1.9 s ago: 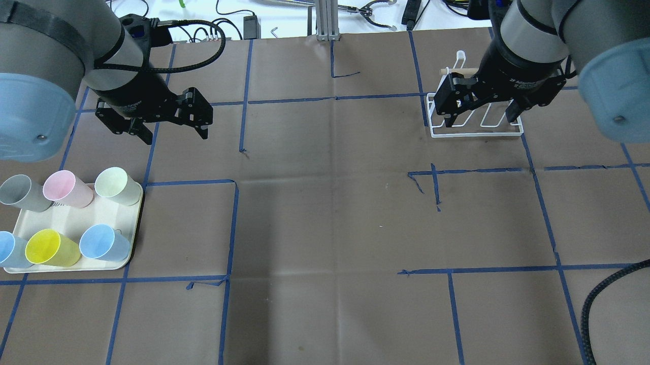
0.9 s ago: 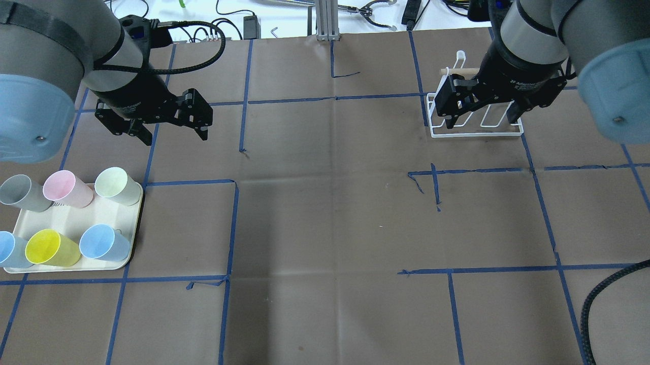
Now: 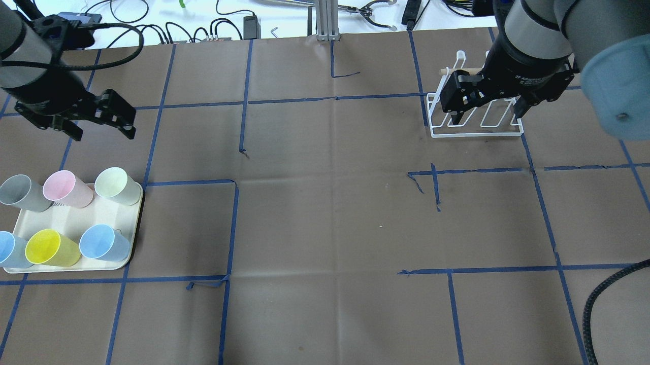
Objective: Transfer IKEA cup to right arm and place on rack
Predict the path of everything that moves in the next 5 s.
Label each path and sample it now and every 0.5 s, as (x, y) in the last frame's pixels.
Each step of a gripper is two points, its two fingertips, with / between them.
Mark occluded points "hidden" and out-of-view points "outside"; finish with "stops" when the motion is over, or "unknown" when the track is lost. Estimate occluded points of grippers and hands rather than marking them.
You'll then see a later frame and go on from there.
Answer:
white plastic cup: (119, 187) (119, 187) (119, 187) (119, 187) (119, 187) (119, 187) (117, 187) (116, 168) (117, 135) (118, 101) (177, 55)
robot's left gripper: (85, 137)/(134, 135) (46, 149)/(92, 147) (78, 165)/(119, 164) (100, 177)/(137, 176) (109, 182)/(144, 181) (113, 189)/(146, 188) (125, 189)/(135, 189) (115, 180)/(116, 180) (93, 152)/(94, 152) (114, 100)/(116, 101) (189, 56)/(191, 56)
robot's right gripper: (456, 120)/(512, 114) (456, 119)/(513, 114) (456, 120)/(513, 114) (456, 120)/(513, 115) (455, 121)/(512, 116) (455, 121)/(512, 116) (455, 123)/(511, 118) (455, 126)/(511, 121) (453, 122)/(509, 117) (434, 89)/(487, 91) (399, 62)/(444, 82)

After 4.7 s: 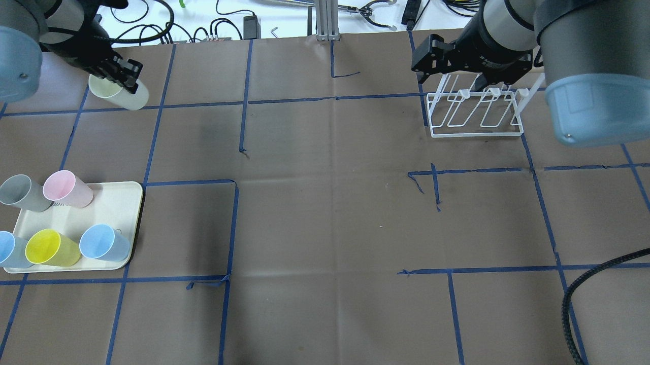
white plastic cup: (119, 90) (201, 43) (248, 30) (284, 63) (304, 77) (320, 87) stops
robot's left gripper: (135, 88)/(136, 88) (211, 39)/(212, 39) (258, 20)/(259, 21) (290, 81)/(291, 82) (315, 98)/(316, 98) (324, 105)/(325, 105) stops
robot's right gripper: (421, 79)/(471, 87) (392, 52)/(434, 76) (384, 35)/(407, 79) (390, 61)/(392, 111) (369, 85)/(372, 133) (355, 97)/(360, 145) (345, 69)/(351, 118) (337, 62)/(344, 111) (331, 64)/(339, 112) (323, 60)/(332, 108) (322, 65)/(331, 109)

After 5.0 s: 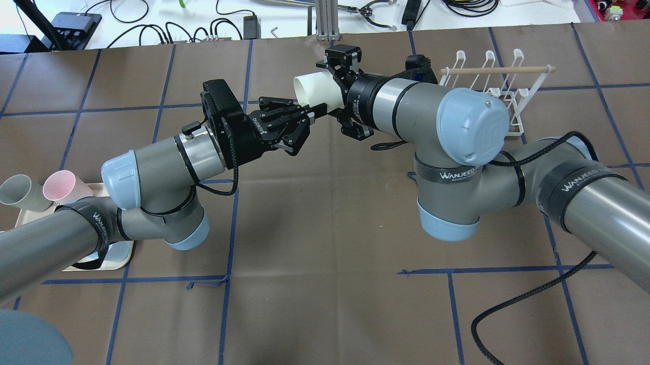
white plastic cup: (323, 90) (322, 90) (321, 89) (326, 83) (357, 56) (406, 25) (444, 14) (459, 18) (463, 31) (461, 41) (459, 49)
robot's left gripper: (326, 106)/(327, 107) (326, 105)/(327, 106) (315, 95)/(329, 110) (268, 80)/(292, 105) (228, 66)/(253, 85) (211, 46)/(241, 51) (202, 56)/(239, 54) (177, 102)/(219, 99) (154, 124)/(202, 119) (145, 140)/(195, 134) (109, 181)/(159, 174)
robot's right gripper: (322, 64)/(331, 109) (321, 69)/(328, 104) (320, 69)/(328, 103) (323, 62)/(330, 97) (353, 28)/(364, 60) (401, 1)/(423, 21) outside outside (457, 13)/(485, 15) (455, 20)/(483, 22) (452, 33)/(479, 35)

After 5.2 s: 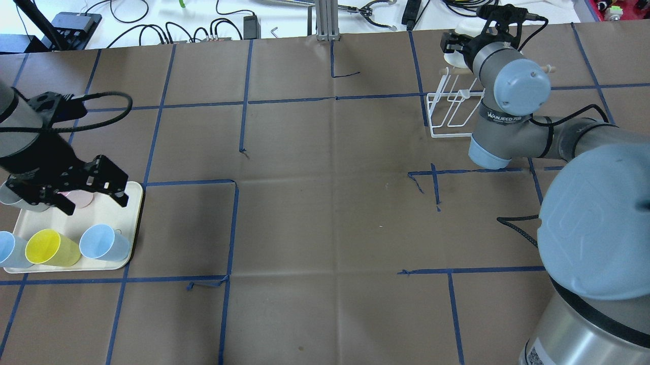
white plastic cup: (458, 54) (455, 69) (458, 68) (458, 68) hidden hidden hidden hidden (458, 68) stops
light blue plastic cup: (105, 243) (105, 243) (105, 243) (105, 243) (104, 243) (103, 243) (100, 242) (95, 223) (101, 169) (148, 109) (203, 54)
robot's left gripper: (79, 208)/(128, 200) (37, 232)/(85, 227) (49, 233)/(93, 231) (77, 238)/(117, 236) (93, 244)/(131, 242) (97, 243)/(130, 242) (111, 242)/(113, 242) (106, 227)/(107, 227) (109, 164)/(110, 164) (156, 106)/(157, 106) (211, 53)/(212, 53)
robot's right gripper: (452, 34)/(479, 36) (449, 31)/(486, 35) (449, 24)/(487, 28) outside/(484, 3) outside outside/(435, 3) outside/(399, 29) (358, 21)/(373, 66) (358, 34)/(368, 80) (363, 40)/(365, 90) (363, 44)/(365, 92)

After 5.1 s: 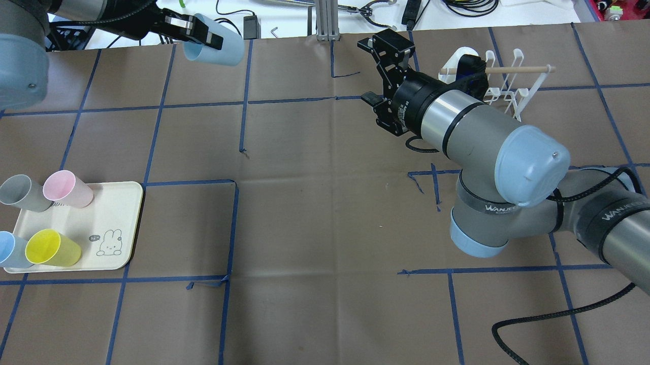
light blue plastic cup: (214, 43) (259, 30) (280, 44) (300, 57) (316, 68) stops
robot's left gripper: (221, 44)/(222, 44) (266, 36)/(266, 36) (301, 62)/(301, 63) (320, 77)/(320, 77) (321, 79)/(322, 80) (321, 79)/(322, 80) (321, 79)/(322, 79) (321, 78)/(322, 79) (321, 78)/(322, 79) (320, 76)/(323, 78) (303, 67)/(329, 85)
robot's right gripper: (363, 44)/(365, 92) (366, 43)/(368, 92) (365, 48)/(365, 97) (356, 58)/(356, 107) (348, 62)/(349, 110) (334, 51)/(337, 99) (324, 43)/(328, 91) (318, 42)/(322, 87) (314, 47)/(318, 84) stops

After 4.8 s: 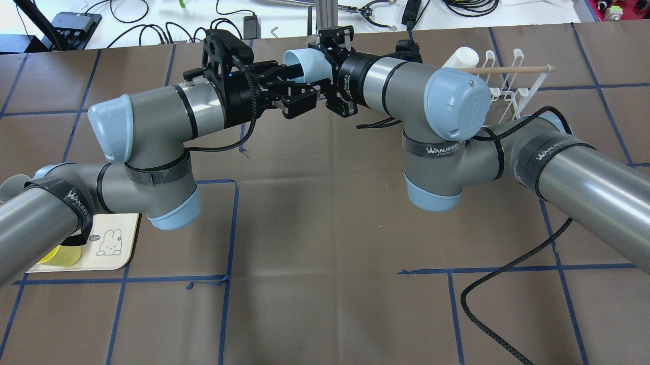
light blue plastic cup: (312, 67) (313, 63) (348, 37) (410, 16) (470, 13) (514, 16) (530, 20) (533, 24) (527, 34) (519, 49) (510, 69)
robot's left gripper: (311, 70)/(329, 82) (289, 63)/(319, 83) (244, 49)/(274, 64) (220, 53)/(252, 59) (195, 73)/(232, 73) (161, 113)/(203, 112) (146, 143)/(194, 135) (157, 141)/(206, 133) (152, 137)/(201, 130) stops
robot's right gripper: (313, 47)/(316, 82) (313, 44)/(317, 80) (348, 15)/(349, 51) outside/(418, 22) outside/(498, 8) outside/(536, 1) (524, 6)/(554, 7) (524, 13)/(554, 14) (515, 24)/(544, 25) (510, 35)/(540, 35) (508, 29)/(547, 30)

